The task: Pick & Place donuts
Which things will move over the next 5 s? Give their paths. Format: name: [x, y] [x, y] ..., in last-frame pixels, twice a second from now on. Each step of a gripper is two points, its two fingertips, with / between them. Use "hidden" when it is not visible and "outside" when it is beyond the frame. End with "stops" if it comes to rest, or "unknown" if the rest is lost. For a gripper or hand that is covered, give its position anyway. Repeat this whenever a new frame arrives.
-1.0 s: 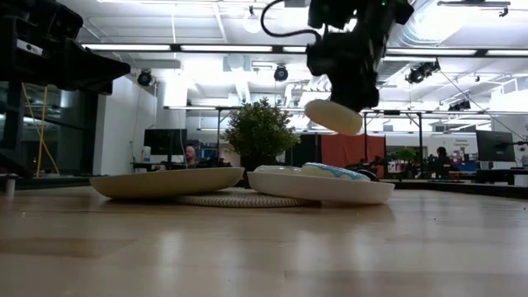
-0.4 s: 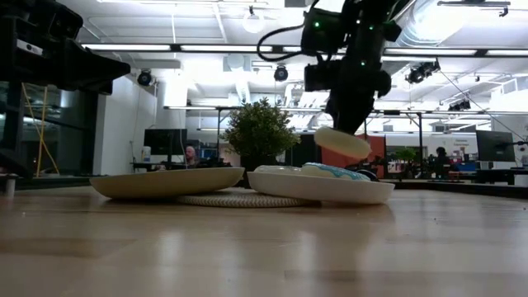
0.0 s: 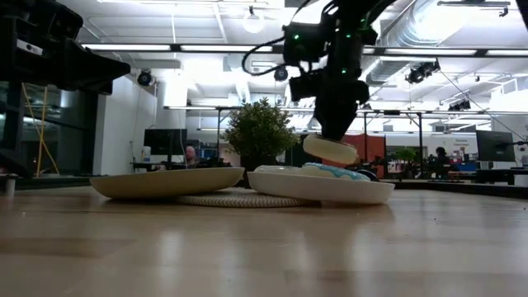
cream donut with dark icing: [330, 149] [333, 162] [330, 168] [331, 170] hidden hidden hidden hidden hidden hidden hidden
robot's right gripper: [327, 157]/[325, 157] [332, 171]/[333, 172] [329, 176]/[330, 177] [329, 179]/[332, 180] [336, 186]/[343, 187] [334, 188]/[341, 188] [328, 177]/[342, 181] [334, 159]/[347, 165] [337, 111]/[344, 118] [371, 93]/[364, 108] [386, 101]/[384, 105]

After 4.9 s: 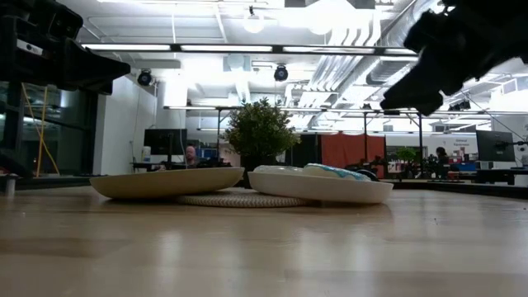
robot's right gripper: [382, 98]/[378, 106] [391, 70]/[390, 71] [402, 63]/[402, 63] [434, 70]/[434, 70] [426, 69]/[426, 69] stops

